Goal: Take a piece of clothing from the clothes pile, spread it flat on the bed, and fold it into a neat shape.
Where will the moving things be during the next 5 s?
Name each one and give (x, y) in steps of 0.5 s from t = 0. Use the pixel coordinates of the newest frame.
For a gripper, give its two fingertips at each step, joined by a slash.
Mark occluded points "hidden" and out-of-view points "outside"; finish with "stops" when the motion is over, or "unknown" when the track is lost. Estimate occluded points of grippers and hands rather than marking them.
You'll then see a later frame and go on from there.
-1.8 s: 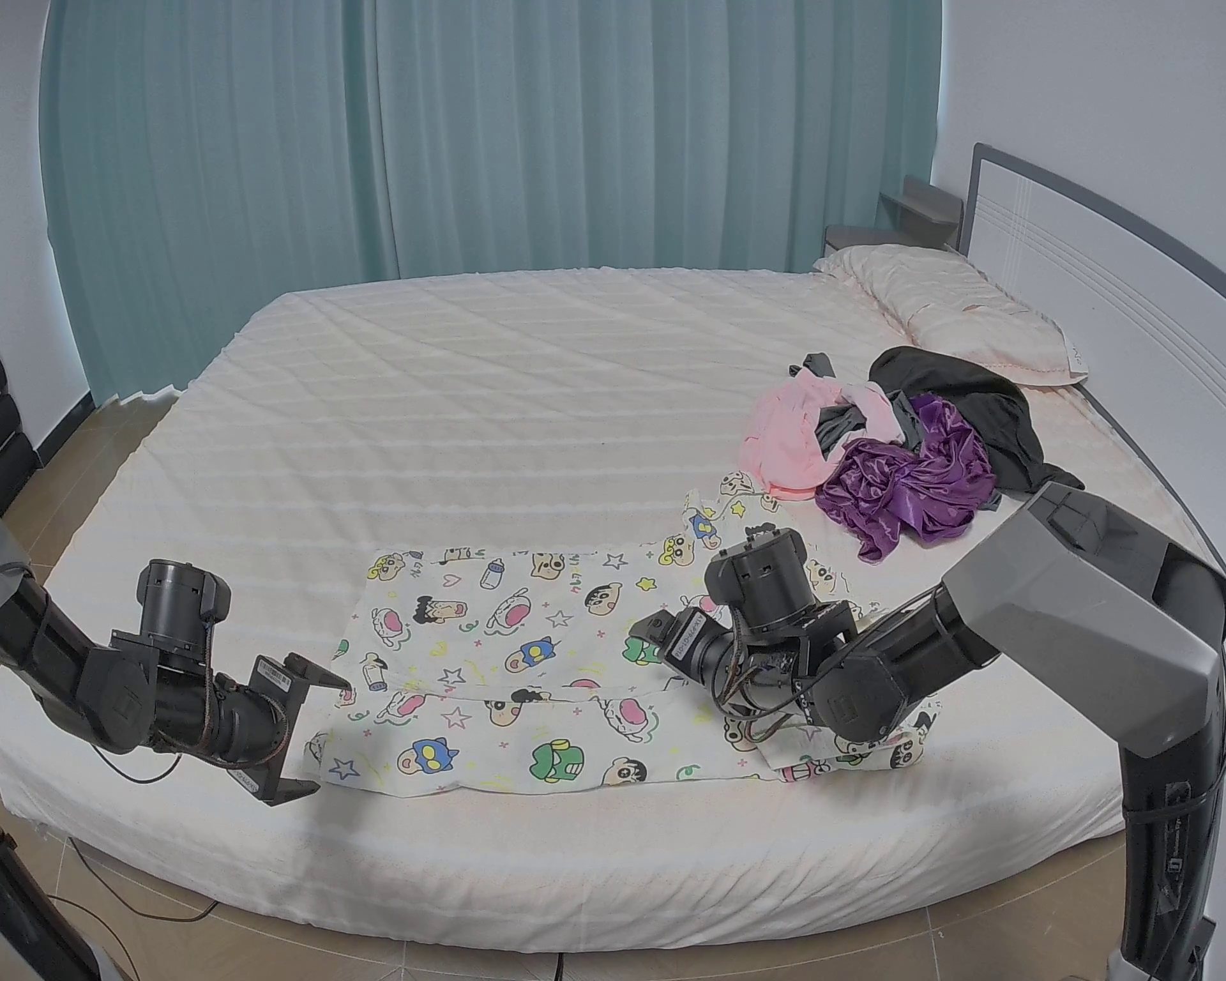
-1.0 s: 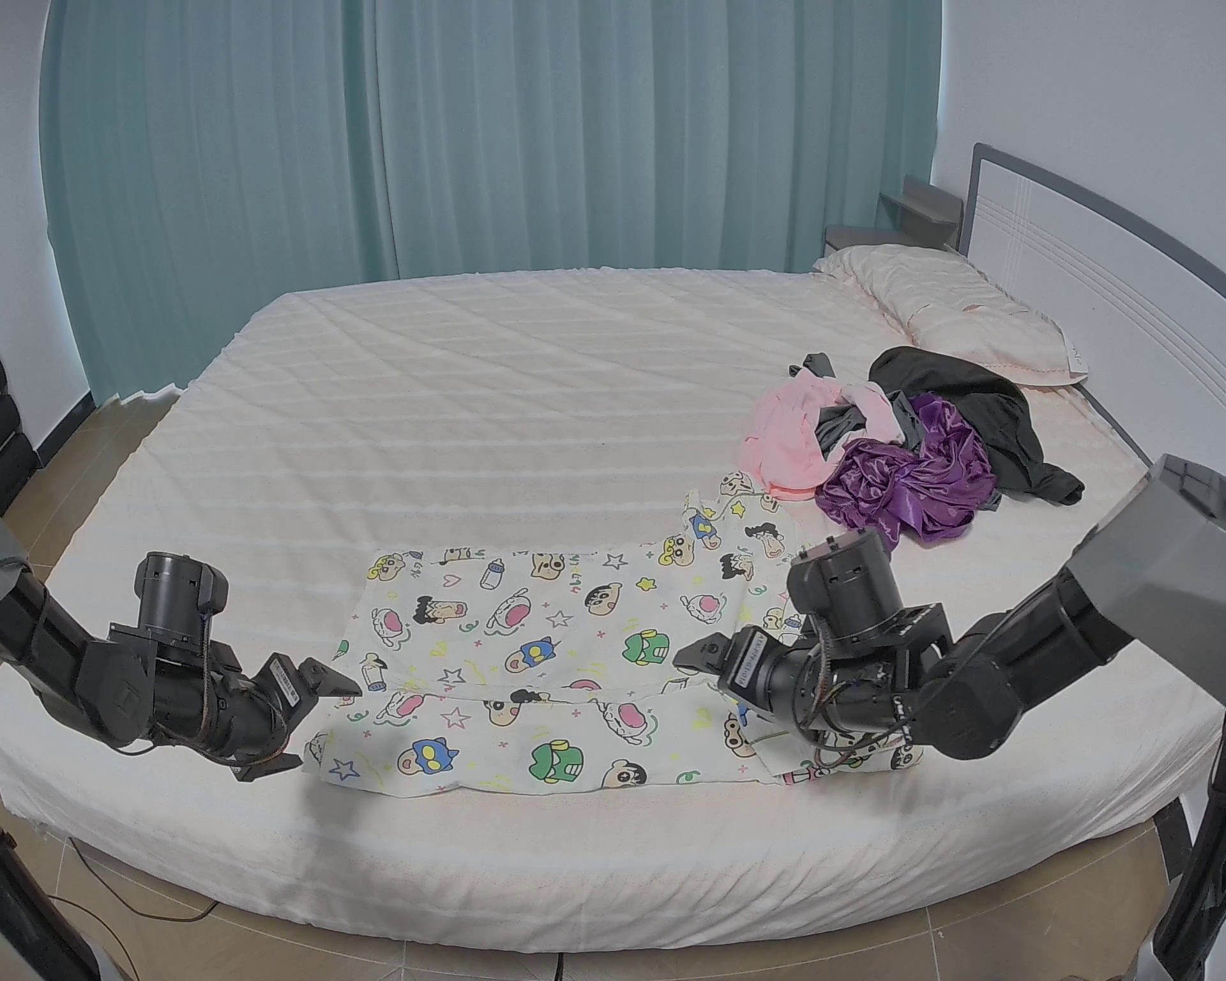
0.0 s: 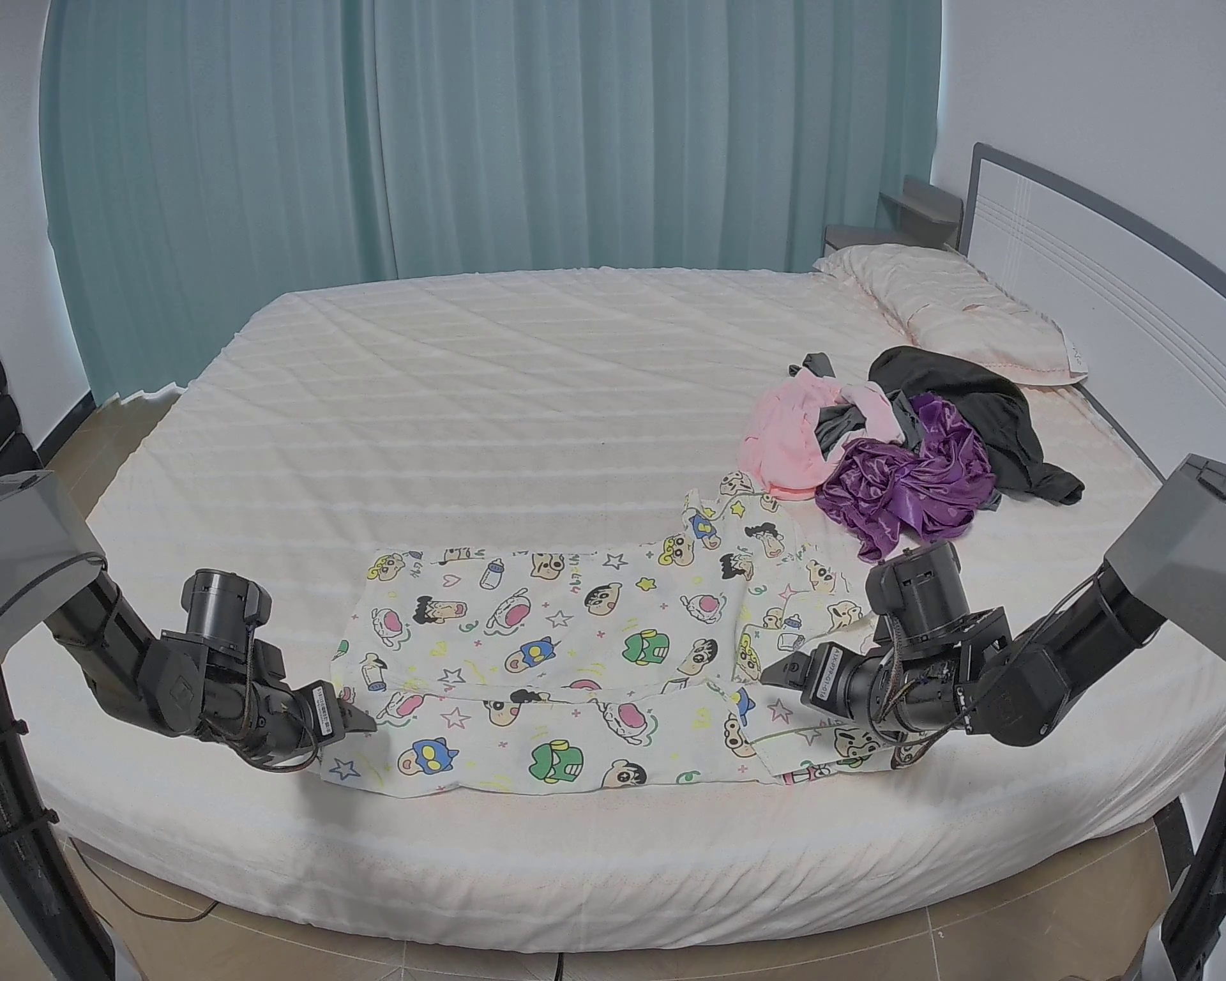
robot's left gripper: (319, 747)/(373, 726) (332, 779)/(335, 778) (293, 798)/(353, 782) (289, 737)/(358, 709) (324, 725)/(389, 697) (351, 735)/(389, 718) (358, 724)/(360, 723) (349, 714)/(352, 712) (345, 719)/(348, 718) (339, 741)/(342, 739) (319, 773)/(323, 772)
robot's right gripper: (767, 676)/(846, 712) (774, 688)/(852, 721) (782, 687)/(859, 720) (803, 676)/(878, 712) (808, 675)/(884, 710) (812, 675)/(887, 711) (851, 666)/(924, 699) (840, 673)/(905, 692) (820, 682)/(876, 697) (862, 698)/(864, 698) (888, 686)/(890, 686)

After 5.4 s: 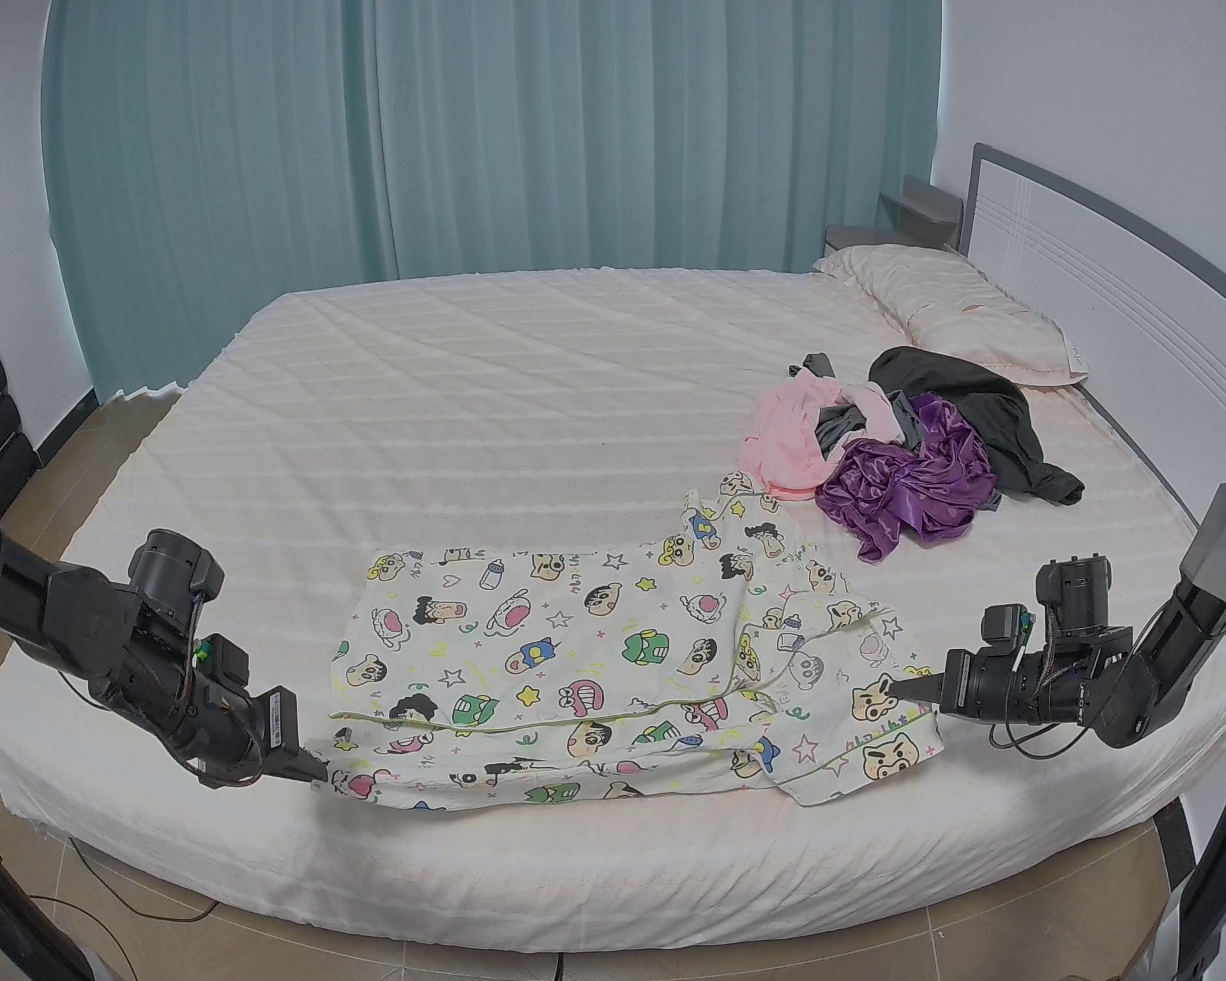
white cartoon-print pajama shirt: (625, 667) (624, 663) (623, 659) (623, 658) (623, 658) (623, 659) (625, 694) (627, 729) (625, 748) (651, 754) (662, 767)
robot's left gripper: (320, 778)/(323, 777) (343, 721)/(346, 718) (362, 699)/(365, 696) (343, 713)/(390, 664) (300, 694)/(354, 623) (276, 736)/(316, 641) (291, 741)/(321, 637) stops
robot's right gripper: (892, 688)/(894, 689) (882, 658)/(884, 659) (858, 648)/(861, 650) (838, 646)/(870, 664) (886, 595)/(940, 640) (906, 600)/(955, 664) (903, 602)/(953, 667) (897, 614)/(948, 678) (893, 620)/(945, 682) stops

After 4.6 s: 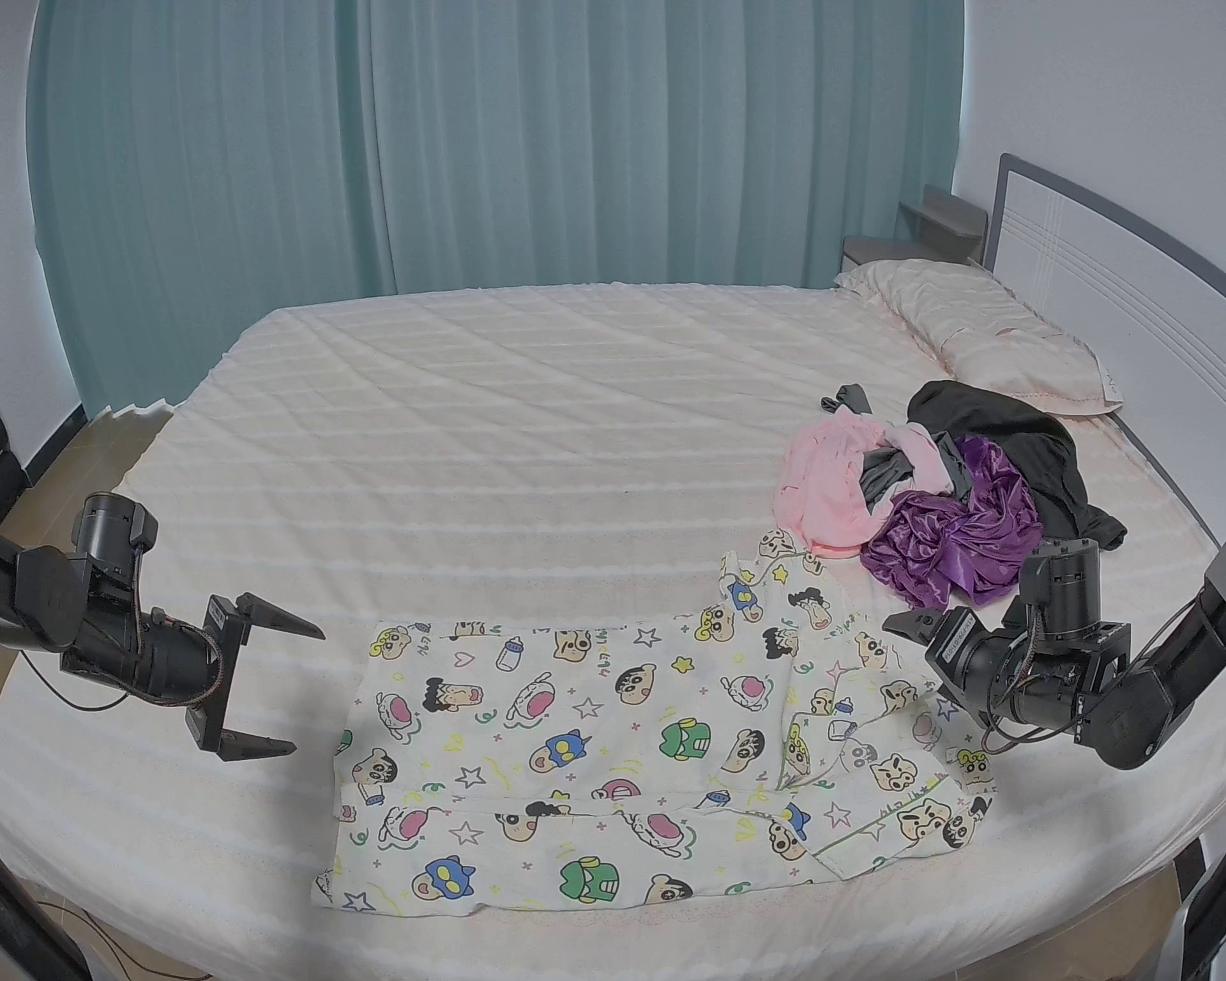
robot's left gripper: (294, 744)/(322, 639) (295, 746)/(323, 641) (290, 740)/(321, 637) (298, 664)/(353, 594) (351, 648)/(415, 605) (364, 671)/(428, 633) (385, 651)/(389, 649) (370, 622)/(373, 619) (359, 616)/(363, 614) stops
robot's right gripper: (891, 623)/(943, 685) (889, 625)/(941, 687) (889, 624)/(941, 686) (884, 629)/(938, 690) (877, 639)/(933, 698) (872, 645)/(929, 703) (874, 644)/(930, 702) (851, 588)/(913, 640) (812, 584)/(878, 615) (778, 583)/(844, 606) (798, 604)/(802, 605)

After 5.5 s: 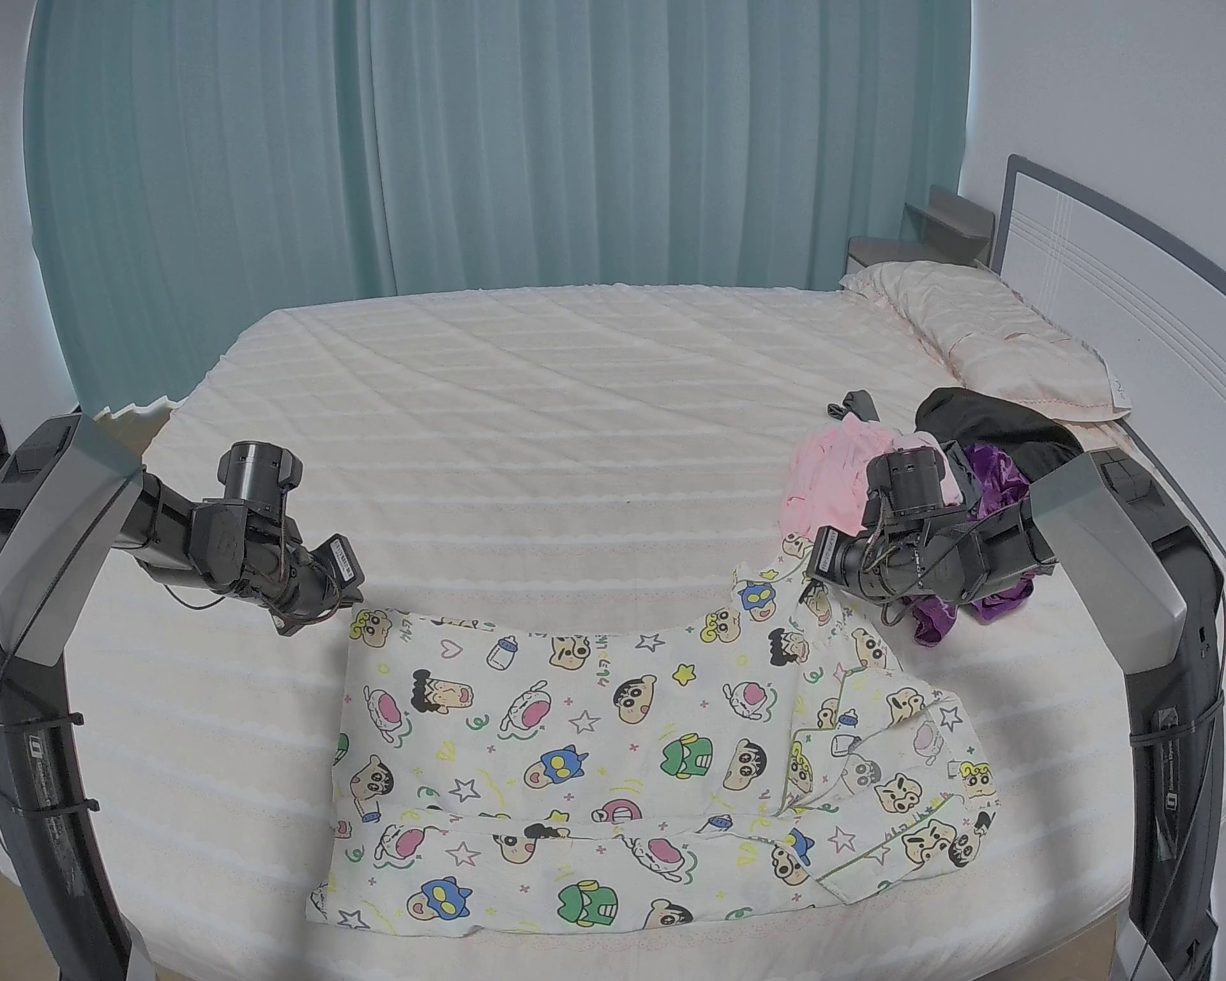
robot's left gripper: (354, 601)/(358, 599) (353, 600)/(356, 597) (355, 642)/(415, 598) (380, 657)/(437, 616) (410, 653)/(413, 651) (399, 621)/(402, 619) (389, 597)/(392, 594) (386, 594)/(389, 592) (378, 595)/(382, 593) (361, 612)/(364, 610) (352, 685)/(355, 683)
robot's right gripper: (811, 571)/(814, 572) (812, 568)/(815, 569) (813, 583)/(817, 584) (813, 586)/(816, 588) (816, 585)/(819, 587) (822, 568)/(825, 570) (830, 545)/(833, 546) (832, 551)/(835, 552) (843, 554)/(846, 556) (865, 585)/(868, 586) (877, 649)/(880, 650)

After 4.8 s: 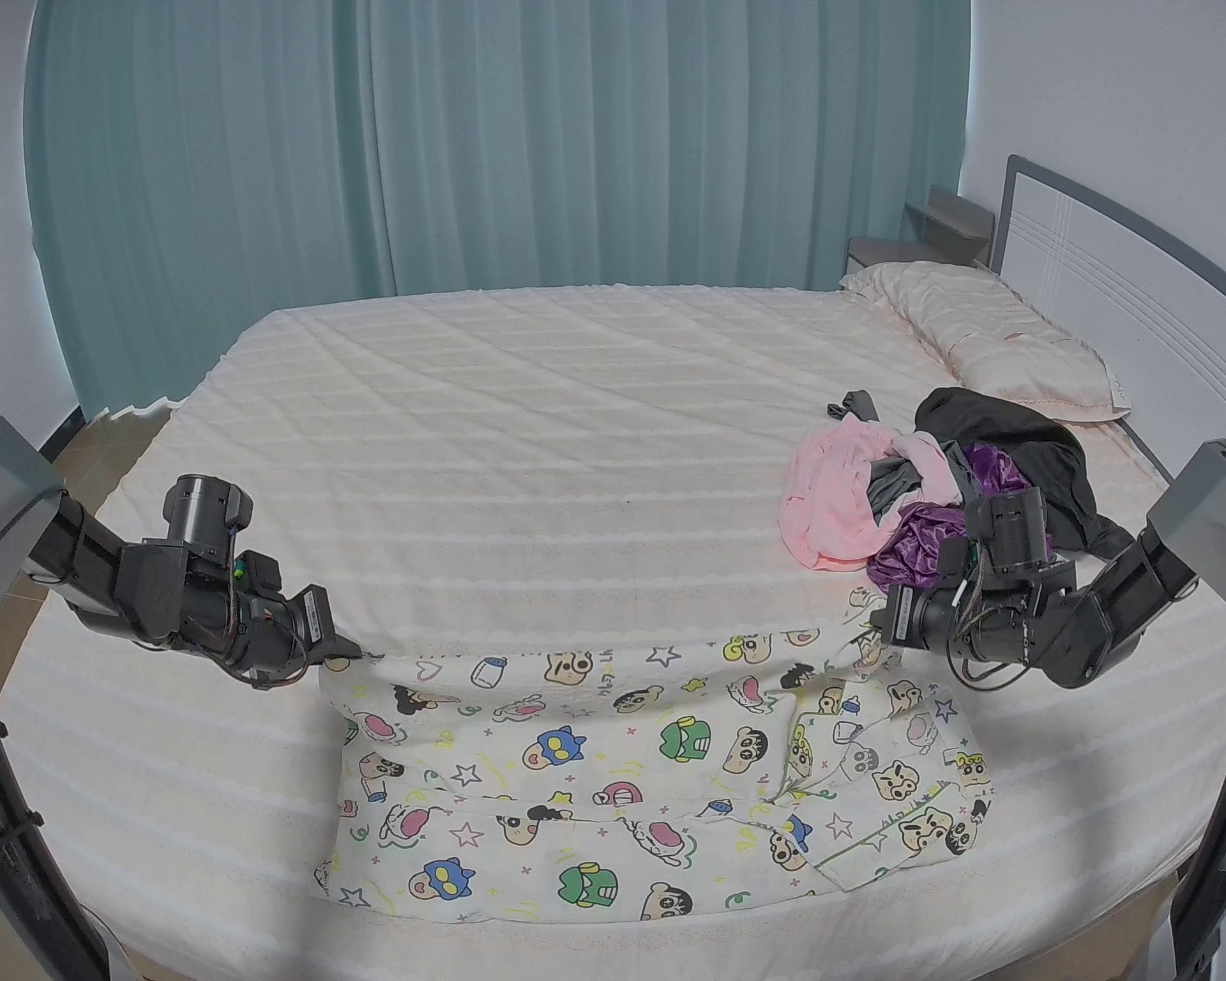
white cartoon-print pajama shirt: (653, 770) (655, 795) (655, 807) stops
robot's left gripper: (354, 655)/(358, 653) (350, 744)/(353, 743) (326, 810)/(380, 791) (292, 810)/(347, 759) (295, 789)/(331, 712) (298, 792)/(335, 715) stops
robot's right gripper: (873, 616)/(877, 616) (880, 710)/(883, 710) (848, 758)/(906, 758) (869, 720)/(937, 739) (878, 752)/(941, 770) (871, 740)/(931, 759) (884, 730)/(942, 751) (893, 731)/(951, 752) (897, 737)/(956, 755) (871, 734)/(909, 744) (910, 724)/(912, 725)

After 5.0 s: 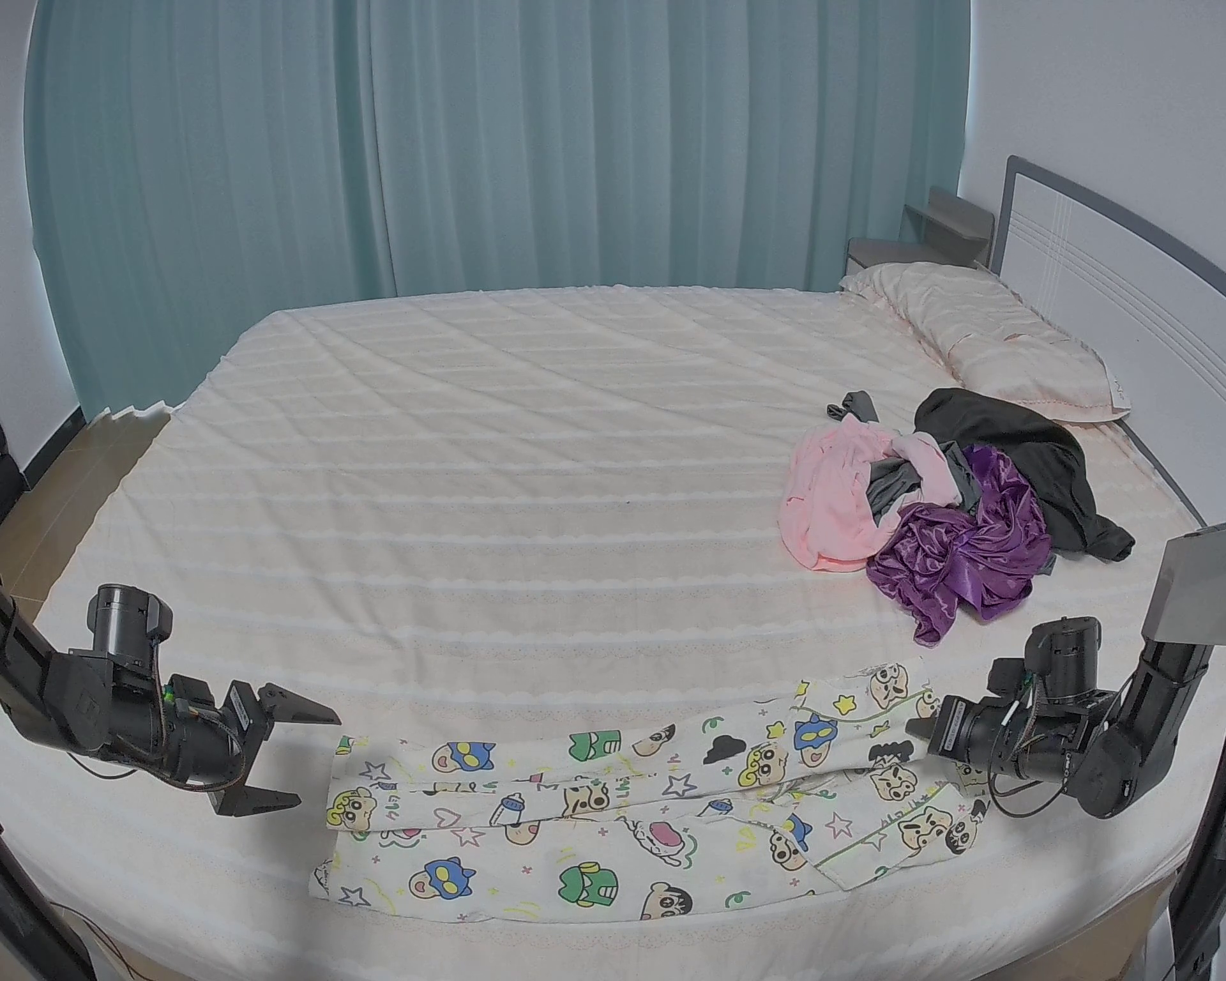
robot's right gripper: (910, 724)/(912, 725) (909, 722)/(952, 735) (894, 675)/(954, 693) (828, 683)/(901, 685) (854, 684)/(928, 686) (880, 680)/(940, 701) (903, 659)/(948, 683) (909, 676)/(954, 700) (908, 681)/(957, 704) (876, 682)/(932, 695) (908, 685)/(911, 685)

